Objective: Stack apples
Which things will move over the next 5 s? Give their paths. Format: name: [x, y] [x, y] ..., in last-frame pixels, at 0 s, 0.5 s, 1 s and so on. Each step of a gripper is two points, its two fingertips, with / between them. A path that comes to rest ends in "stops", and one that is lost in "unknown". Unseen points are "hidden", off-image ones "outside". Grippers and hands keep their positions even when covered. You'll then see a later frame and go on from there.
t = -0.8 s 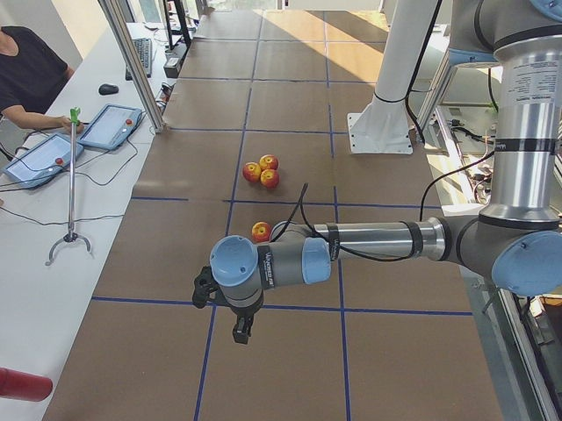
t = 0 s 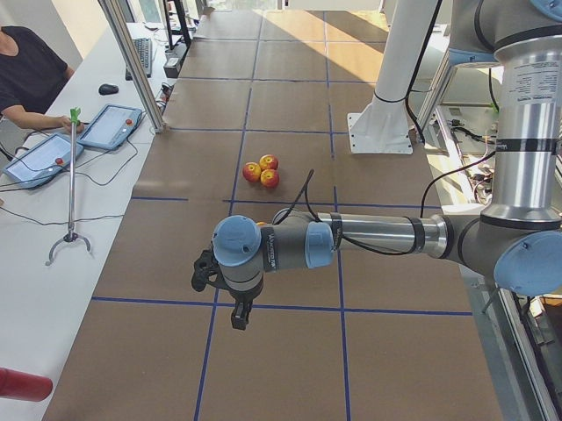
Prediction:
red-yellow apple: [262, 232] [262, 232] [262, 232] [262, 232] [262, 232] [262, 232] [262, 232] [260, 214] [259, 191] [263, 171] [266, 159]
black robot gripper: [239, 329]/[243, 304] [247, 292]/[250, 270] [254, 255]/[257, 236] [258, 245]/[260, 227] [259, 245]/[261, 227] [261, 245]/[263, 226] [262, 245]/[263, 227] [263, 225]/[261, 209] [264, 201]/[259, 186] [269, 180]/[261, 167] [272, 168]/[263, 155]

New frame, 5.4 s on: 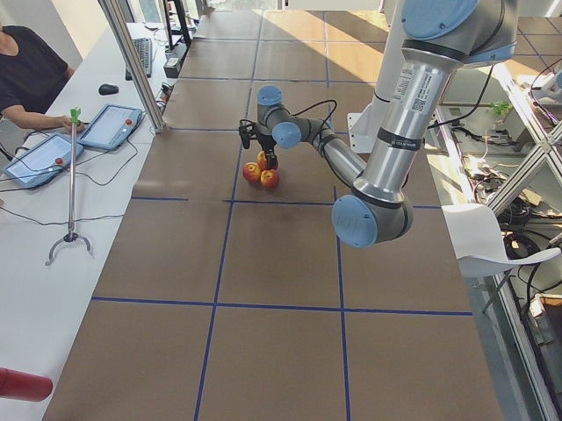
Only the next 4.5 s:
black robot gripper: [272, 168]/[263, 155] [271, 167]/[263, 154] [269, 166]/[263, 152] [259, 183]/[257, 167] [238, 221]/[242, 203] [224, 259]/[232, 239] [235, 297]/[240, 275] [243, 327]/[247, 303] stops

